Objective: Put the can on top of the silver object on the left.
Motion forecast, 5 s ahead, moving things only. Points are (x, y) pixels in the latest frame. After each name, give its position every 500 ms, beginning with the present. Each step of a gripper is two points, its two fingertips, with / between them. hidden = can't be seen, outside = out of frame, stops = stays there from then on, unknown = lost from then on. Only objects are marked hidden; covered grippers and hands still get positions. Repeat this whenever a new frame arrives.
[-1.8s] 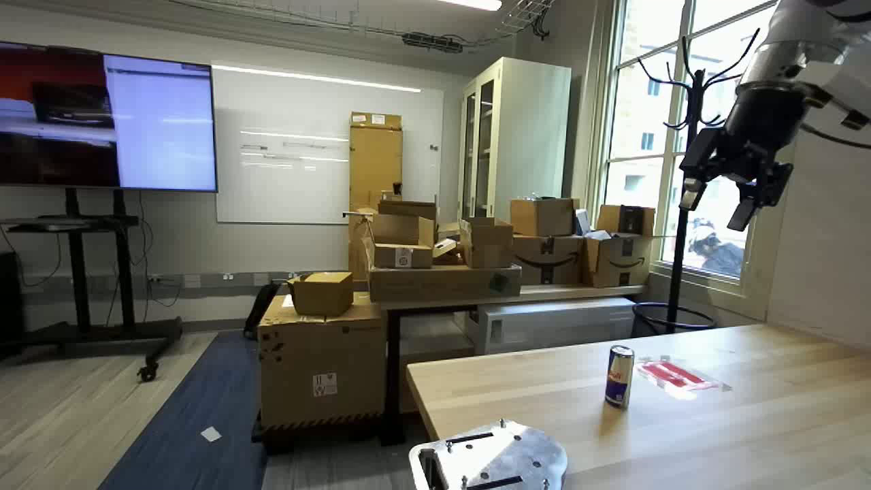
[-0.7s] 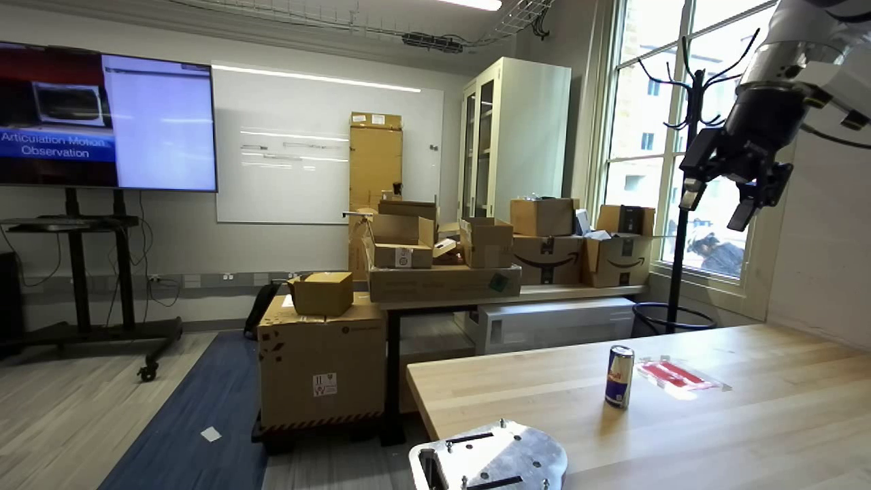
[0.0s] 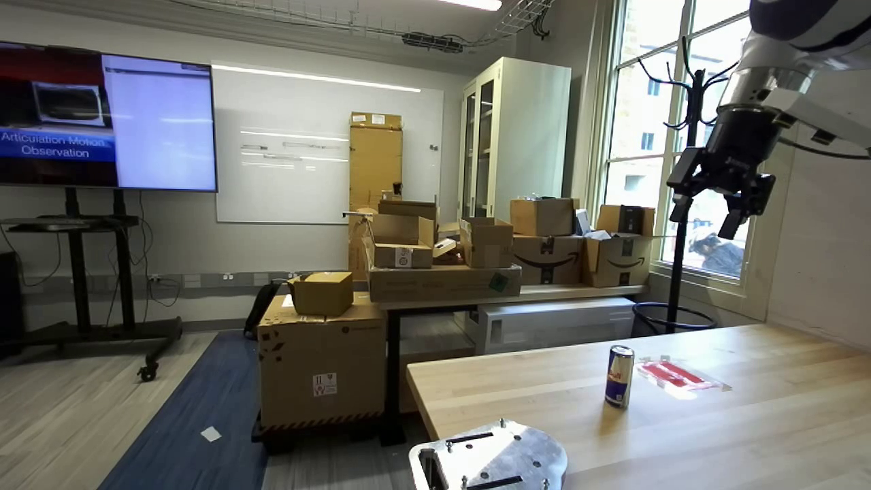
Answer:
gripper: (721, 237)/(679, 224) (706, 246)/(665, 240) (684, 268)/(645, 264) (678, 298)/(639, 294) (659, 312)/(623, 309) (643, 322)/(608, 320) (646, 342)/(611, 341) (644, 354)/(610, 354) (642, 361)/(608, 361) (636, 367)/(611, 367) (631, 366)/(611, 367)

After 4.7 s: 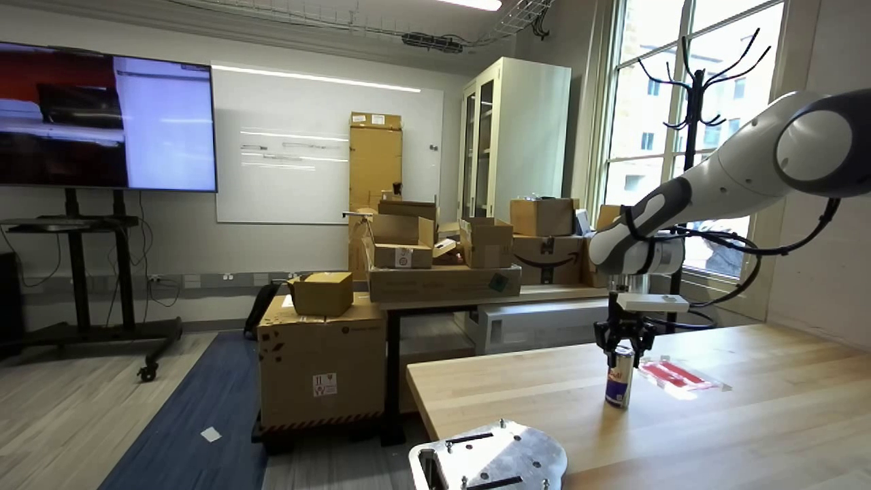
blue and silver drink can: (619, 376) (596, 362) (574, 348) (550, 347) (530, 384) (516, 398) (503, 402) (497, 417) stops
gripper: (634, 367)/(613, 368) (626, 356)/(606, 356) (601, 320)/(582, 320) (563, 330)/(544, 334) (544, 367)/(526, 375) (531, 381)/(514, 390) (516, 382)/(497, 390) (511, 397)/(493, 405) (509, 397)/(491, 405) (516, 390)/(487, 402) (514, 362)/(485, 373)

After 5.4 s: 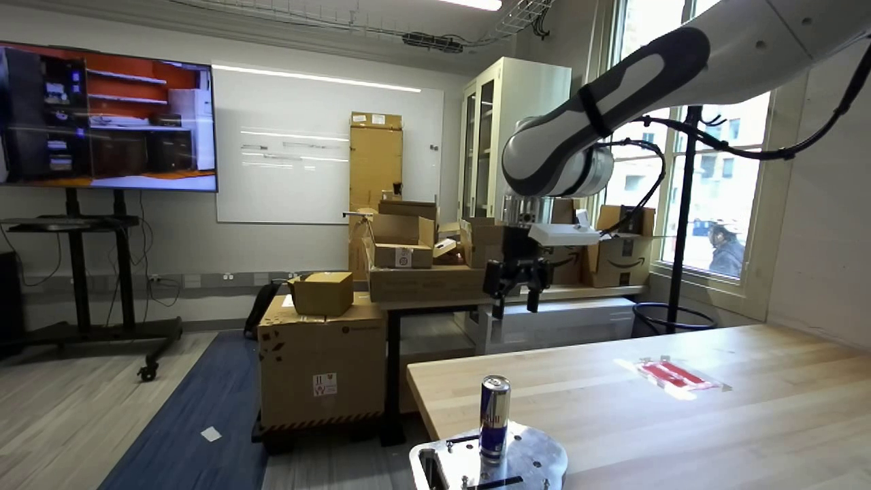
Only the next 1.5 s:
gripper: (529, 311)/(499, 319) (607, 299)/(574, 302) (659, 293)/(622, 294) (670, 298)/(632, 298)

